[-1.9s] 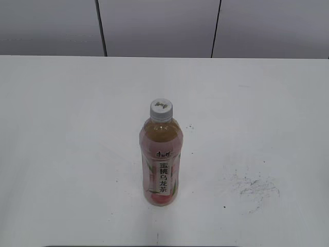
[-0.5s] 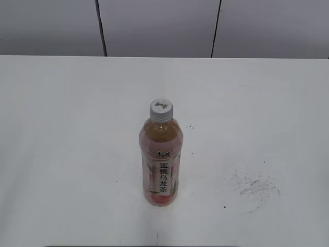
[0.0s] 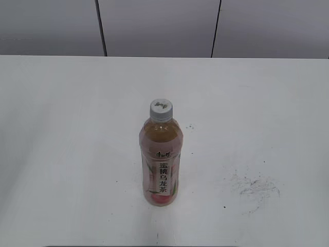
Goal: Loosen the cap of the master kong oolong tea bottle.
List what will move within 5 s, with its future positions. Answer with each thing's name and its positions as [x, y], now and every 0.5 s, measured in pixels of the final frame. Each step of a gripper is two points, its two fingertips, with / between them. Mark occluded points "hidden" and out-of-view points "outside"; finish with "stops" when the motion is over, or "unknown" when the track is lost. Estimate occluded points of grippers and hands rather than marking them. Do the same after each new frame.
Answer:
robot's left gripper: outside outside [29, 41]/[52, 44] [66, 69]/[91, 78] [93, 117]/[109, 140] [126, 117]/[140, 146] [162, 115]/[175, 144] [179, 119]/[192, 146] [183, 125]/[192, 147] stops

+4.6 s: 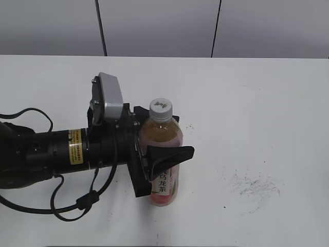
robot's right gripper: outside outside outside [230, 49]/[246, 33] [131, 70]/[158, 60] [147, 100]/[173, 90] [145, 114]/[169, 103] [151, 113]/[166, 105] [156, 116]/[162, 102] [157, 111]/[156, 108] [145, 116]/[169, 93]

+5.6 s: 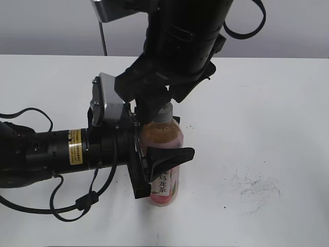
robot's right gripper: [146, 118]/[171, 101] [148, 119]/[169, 103] [153, 118]/[164, 107] [160, 121]/[158, 105] [166, 118]/[148, 109] [170, 125]/[163, 89] [140, 132]/[153, 105] [142, 127]/[163, 104] [150, 120]/[166, 102] [152, 116]/[167, 99] [152, 120]/[166, 103]

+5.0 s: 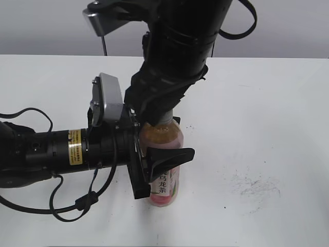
robot's right gripper: [152, 120]/[166, 103] [160, 129]/[170, 114] [156, 122]/[169, 106] [158, 121]/[164, 107] [163, 122]/[157, 106] [166, 117]/[147, 112] [168, 131]/[150, 97] [152, 133]/[166, 105] [160, 128]/[168, 113] [161, 127]/[167, 111] [170, 127]/[161, 111]

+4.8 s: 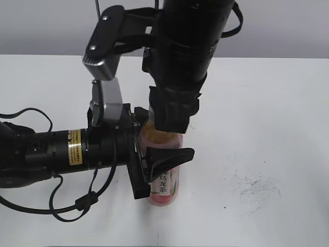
robot's right gripper: [164, 127]/[163, 111] [168, 114]/[161, 111] [181, 120]/[168, 91] [154, 126]/[163, 100] [157, 129]/[169, 105] [158, 124]/[167, 105] [156, 122]/[162, 109] [162, 121]/[155, 106] [163, 116]/[144, 108] [165, 119]/[145, 101] [143, 120]/[157, 98]

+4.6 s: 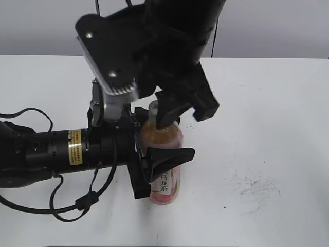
robot's right gripper: [162, 122]/[144, 99] [148, 116]/[164, 95] [149, 113]/[165, 100] [148, 117]/[165, 102] [153, 116]/[161, 103] [160, 118]/[152, 103] [163, 117]/[143, 111] [161, 125]/[145, 102] [153, 118]/[165, 99] [154, 116]/[164, 103] [158, 118]/[159, 102]

